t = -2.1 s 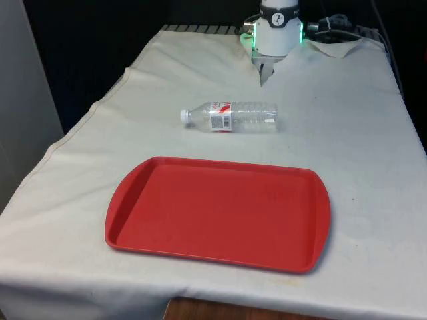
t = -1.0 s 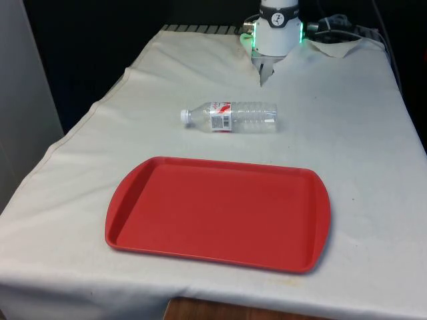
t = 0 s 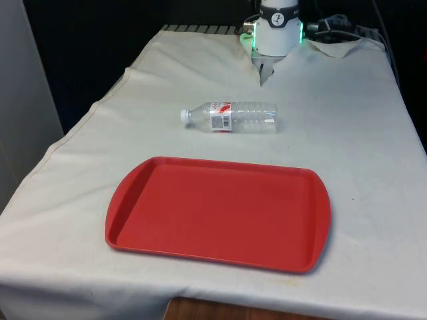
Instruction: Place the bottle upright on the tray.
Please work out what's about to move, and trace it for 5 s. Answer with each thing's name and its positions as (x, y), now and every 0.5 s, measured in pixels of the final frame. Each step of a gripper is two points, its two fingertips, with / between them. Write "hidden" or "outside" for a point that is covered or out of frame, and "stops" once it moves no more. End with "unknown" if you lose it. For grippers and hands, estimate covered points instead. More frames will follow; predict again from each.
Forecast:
black two-finger gripper: (256, 9)/(302, 9) (250, 33)/(296, 33) (248, 46)/(293, 47) (244, 53)/(288, 54) (239, 58)/(282, 59) (234, 59)/(275, 62) (228, 61)/(268, 65) (221, 65)/(260, 70) (216, 70)/(253, 76) (215, 73)/(249, 80) (214, 75)/(247, 82)

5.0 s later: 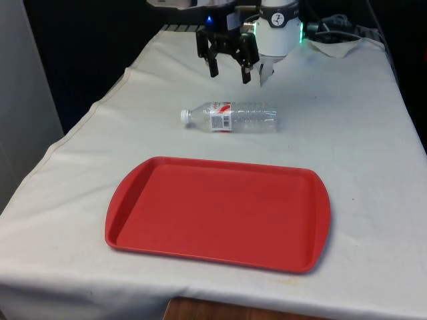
black two-finger gripper: (214, 75)/(247, 82) (213, 75)/(244, 82) (214, 76)/(242, 82) (217, 75)/(243, 81) (219, 75)/(243, 81) (222, 75)/(244, 83) (226, 77)/(244, 85) (229, 80)/(245, 90) (231, 84)/(245, 95) (233, 87)/(244, 100) (234, 90)/(243, 104)

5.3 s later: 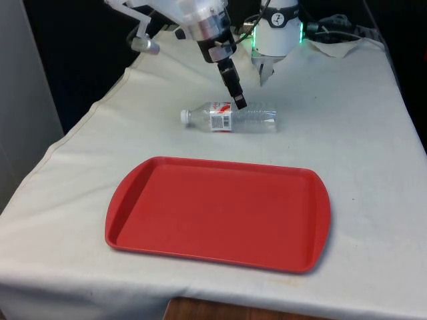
black two-finger gripper: (235, 93)/(242, 107) (232, 92)/(237, 108) (229, 91)/(232, 109) (225, 91)/(226, 111) (222, 96)/(220, 116) (218, 99)/(216, 120) (218, 100)/(216, 121) (222, 102)/(219, 123) (223, 104)/(221, 125) (220, 104)/(218, 125) (217, 104)/(215, 126)

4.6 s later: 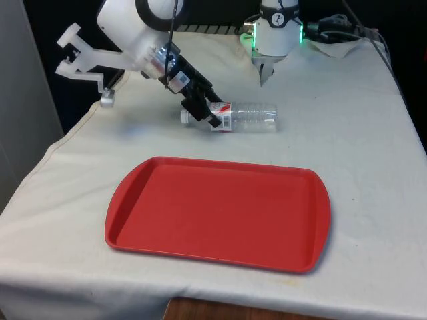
clear plastic bottle: (232, 117) (232, 117) (232, 117) (232, 116) (232, 114) (231, 110) (228, 101) (225, 93) (221, 86) (218, 83) (216, 83)
black two-finger gripper: (220, 104)/(218, 125) (217, 104)/(215, 126) (218, 105)/(217, 128) (219, 105)/(220, 125) (221, 105)/(222, 122) (220, 101)/(223, 117) (218, 93)/(220, 108) (214, 83)/(216, 99) (209, 76)/(211, 93) (207, 71)/(208, 89) (205, 70)/(206, 88)

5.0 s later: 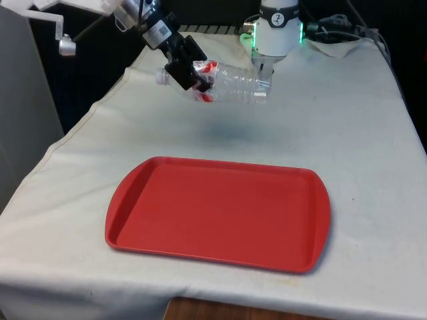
clear plastic bottle: (216, 83) (215, 86) (213, 92) (209, 93) (209, 95) (212, 101) (205, 105) (193, 114) (185, 120) (177, 127) (170, 132)
black two-finger gripper: (205, 70)/(206, 88) (203, 73)/(203, 91) (201, 77)/(200, 96) (197, 76)/(196, 96) (198, 76)/(197, 96) (203, 81)/(200, 101) (197, 85)/(193, 105) (187, 93)/(182, 114) (181, 99)/(173, 121) (174, 105)/(165, 127) (169, 110)/(158, 132)

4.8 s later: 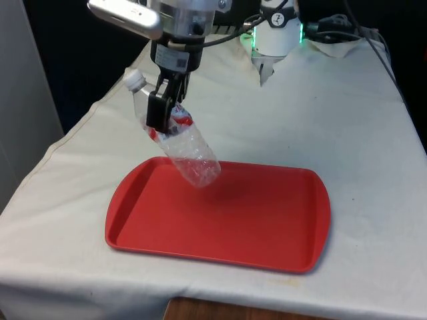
clear plastic bottle: (173, 131) (167, 134) (161, 137) (157, 141) (156, 144) (171, 149) (179, 154) (180, 155) (182, 154) (187, 154) (195, 155)
black two-finger gripper: (171, 109)/(161, 131) (166, 112)/(155, 134) (161, 115)/(149, 137) (158, 118)/(145, 140) (160, 122)/(147, 143) (173, 128)/(163, 149) (181, 133)/(172, 155) (182, 134)/(173, 156) (184, 134)/(175, 156) (189, 134)/(180, 156) (196, 135)/(189, 158)

